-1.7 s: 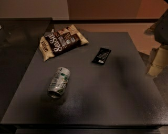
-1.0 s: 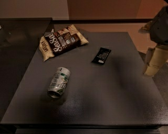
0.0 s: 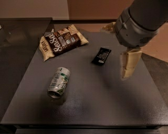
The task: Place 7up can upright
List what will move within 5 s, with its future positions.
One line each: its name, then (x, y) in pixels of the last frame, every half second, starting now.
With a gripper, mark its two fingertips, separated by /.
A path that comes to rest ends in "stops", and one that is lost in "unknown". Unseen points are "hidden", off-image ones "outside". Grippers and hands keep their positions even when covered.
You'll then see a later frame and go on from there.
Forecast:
robot gripper with tan fingers: (123, 79)/(101, 30) (110, 80)/(79, 35) (100, 81)/(62, 42) (94, 81)/(52, 49) (93, 81)/(48, 53) (89, 82)/(43, 59) (84, 84)/(36, 69) (79, 87)/(31, 77) (79, 89)/(31, 81) (79, 90)/(32, 82) (80, 88)/(35, 80)

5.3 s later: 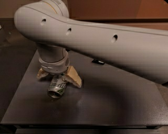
silver and green 7up can: (59, 83) (58, 82) (55, 81) (51, 78) (46, 76) (50, 72) (54, 69) (55, 69) (56, 67) (58, 65) (59, 64)
robot gripper with tan fingers: (80, 87)/(37, 79) (67, 90)/(48, 85) (64, 89)/(44, 82) (58, 87)/(41, 78) (53, 86)/(37, 73) (54, 84)/(42, 68) (56, 81)/(46, 65) (56, 80)/(47, 64) (56, 78)/(48, 61) (58, 76)/(51, 57) (58, 74)/(53, 55)

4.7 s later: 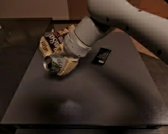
silver and green 7up can: (59, 64) (60, 63) (60, 61) (59, 58) (59, 57) (60, 59) (60, 63) (59, 67) (56, 71) (56, 74) (56, 76)
robot gripper with tan fingers: (58, 75)/(52, 56) (58, 73)/(54, 55) (56, 71)/(54, 52) (54, 68)/(54, 49) (54, 67)/(54, 49) (54, 69)/(55, 51) (54, 72)/(55, 54) (53, 76)/(54, 58) (50, 80)/(52, 61) (50, 82)/(53, 64) (50, 85)/(53, 67)

